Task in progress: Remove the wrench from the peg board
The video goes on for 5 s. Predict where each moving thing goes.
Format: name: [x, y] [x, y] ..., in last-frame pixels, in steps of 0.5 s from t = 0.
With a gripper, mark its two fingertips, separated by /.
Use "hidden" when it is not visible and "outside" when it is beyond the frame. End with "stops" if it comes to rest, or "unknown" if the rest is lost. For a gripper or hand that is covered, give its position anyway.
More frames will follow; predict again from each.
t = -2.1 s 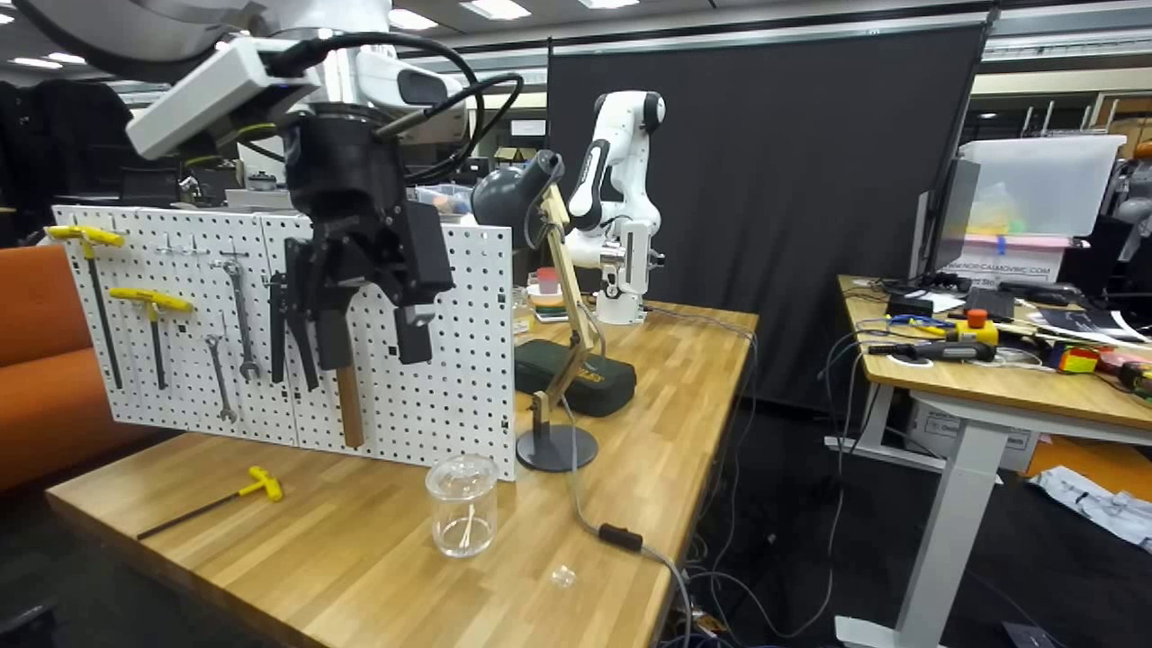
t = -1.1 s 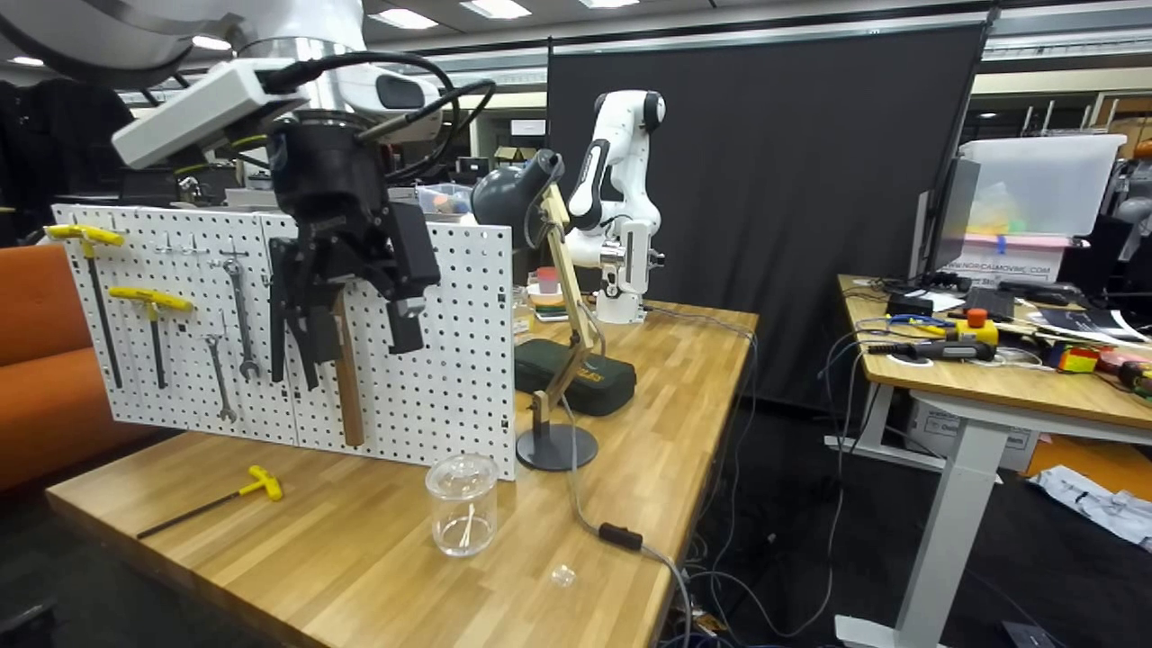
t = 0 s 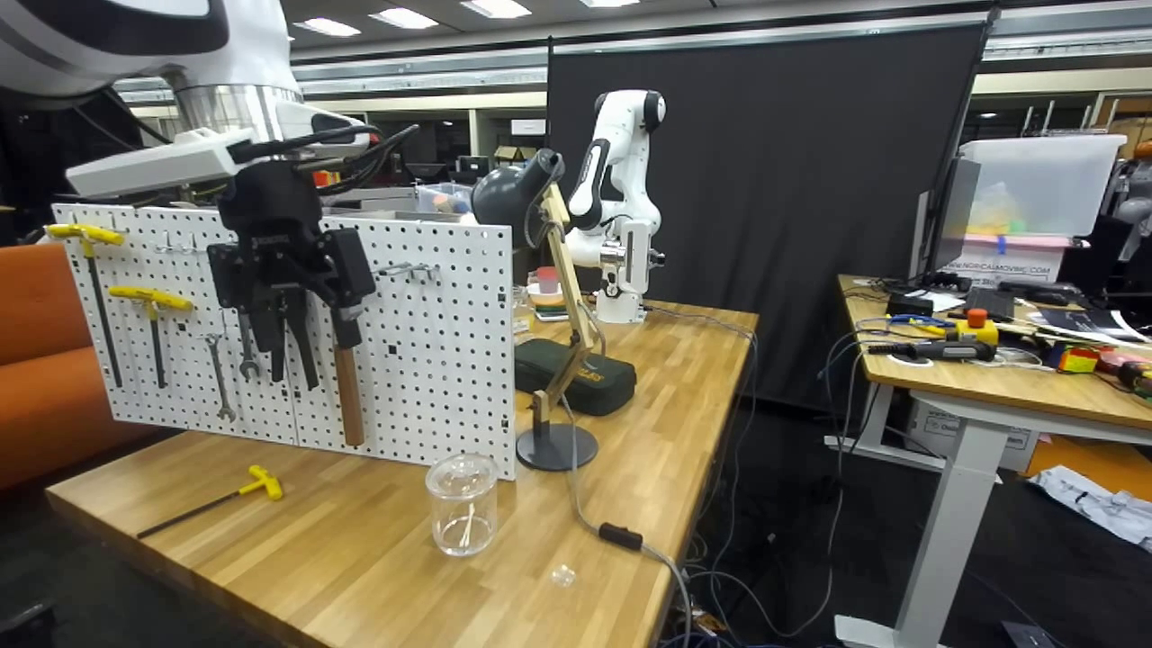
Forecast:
gripper: [347, 347]/[273, 350] [339, 312]/[265, 317] [340, 305]/[267, 309] [325, 287]/[253, 284] [327, 276]/[253, 273] [311, 284]/[237, 280] [277, 313]/[204, 305] [230, 321]/[155, 310] [221, 319]/[145, 309] [188, 334]/[115, 328] [219, 330]/[153, 327]

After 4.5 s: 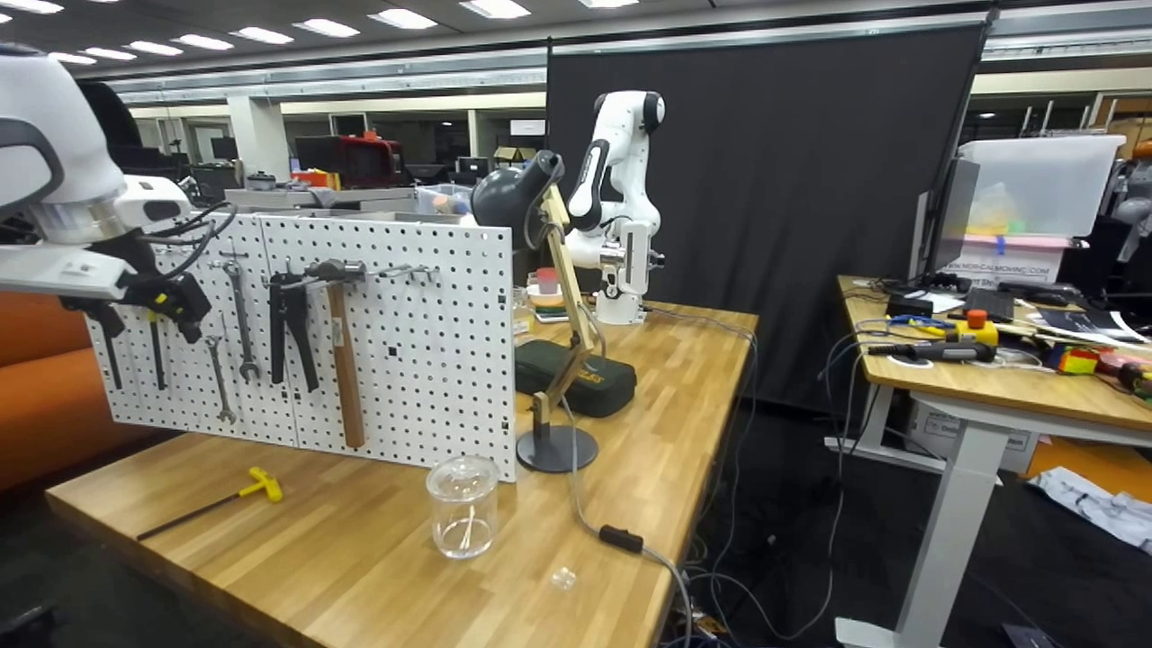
gripper: [191, 335]/[120, 329] [219, 330]/[153, 327] [219, 331]/[153, 328] [235, 326]/[175, 321] [262, 330]/[209, 324] [265, 327]/[214, 320] [258, 331]/[213, 325] [256, 332]/[238, 329] [243, 331]/[235, 330] stops

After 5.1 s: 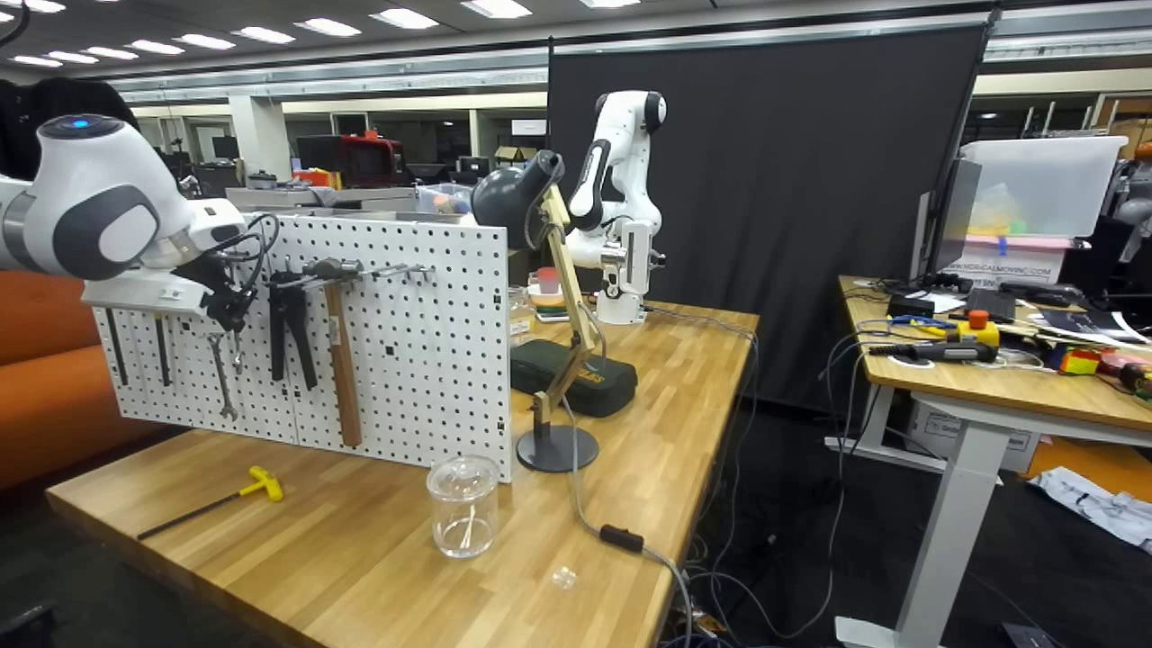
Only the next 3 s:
large silver wrench: [232, 319] [220, 362] [208, 405] [199, 434] stops
gripper: [237, 326]/[231, 325] [209, 326]/[202, 326] [172, 326]/[164, 325] [202, 329]/[194, 328] [219, 326]/[193, 324] stops

